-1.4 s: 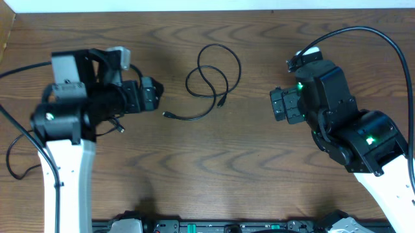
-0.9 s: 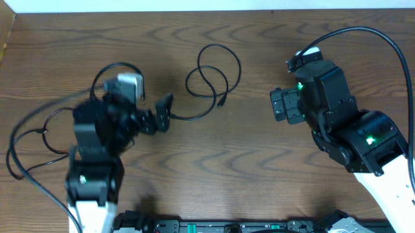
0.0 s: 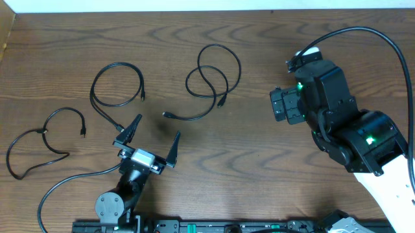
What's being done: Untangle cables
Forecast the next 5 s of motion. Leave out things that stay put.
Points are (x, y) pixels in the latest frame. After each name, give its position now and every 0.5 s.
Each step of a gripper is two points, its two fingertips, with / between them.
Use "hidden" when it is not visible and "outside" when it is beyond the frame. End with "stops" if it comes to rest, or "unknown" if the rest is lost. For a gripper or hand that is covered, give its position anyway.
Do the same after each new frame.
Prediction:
robot's left gripper: (144, 117)/(180, 134) (126, 122)/(163, 129) (122, 129)/(158, 133) stops
robot's right gripper: (277, 92)/(319, 80) (277, 92)/(319, 81) (278, 92)/(319, 80) (278, 92)/(319, 80) (278, 92)/(319, 80) (283, 91)/(325, 80) (295, 97)/(333, 94) (294, 117)/(329, 115) (299, 125)/(333, 124) (307, 131)/(342, 133) (316, 128)/(352, 130)

